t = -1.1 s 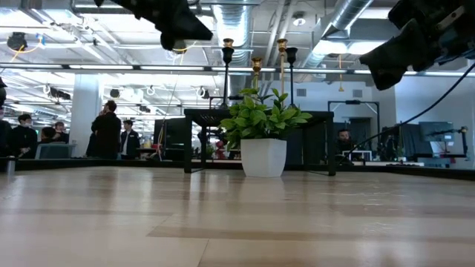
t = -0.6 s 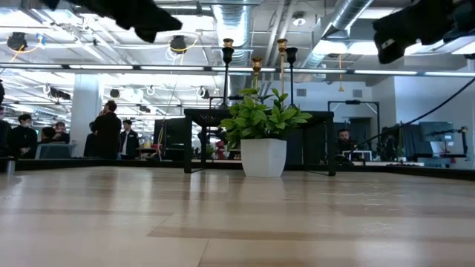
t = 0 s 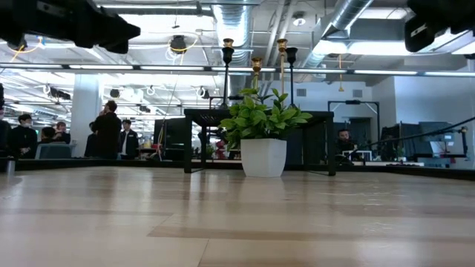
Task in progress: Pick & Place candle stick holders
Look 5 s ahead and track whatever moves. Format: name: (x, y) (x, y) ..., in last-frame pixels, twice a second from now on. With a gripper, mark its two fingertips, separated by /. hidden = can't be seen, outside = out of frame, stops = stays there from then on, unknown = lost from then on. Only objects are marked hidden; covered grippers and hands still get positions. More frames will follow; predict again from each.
robot's left gripper: (137, 29)/(137, 29) (123, 36)/(123, 36) (120, 56)/(120, 56) (120, 70)/(120, 70) stops
robot's right gripper: (409, 4)/(409, 4) outside outside outside (395, 30)/(395, 30) (391, 53)/(391, 53) stops

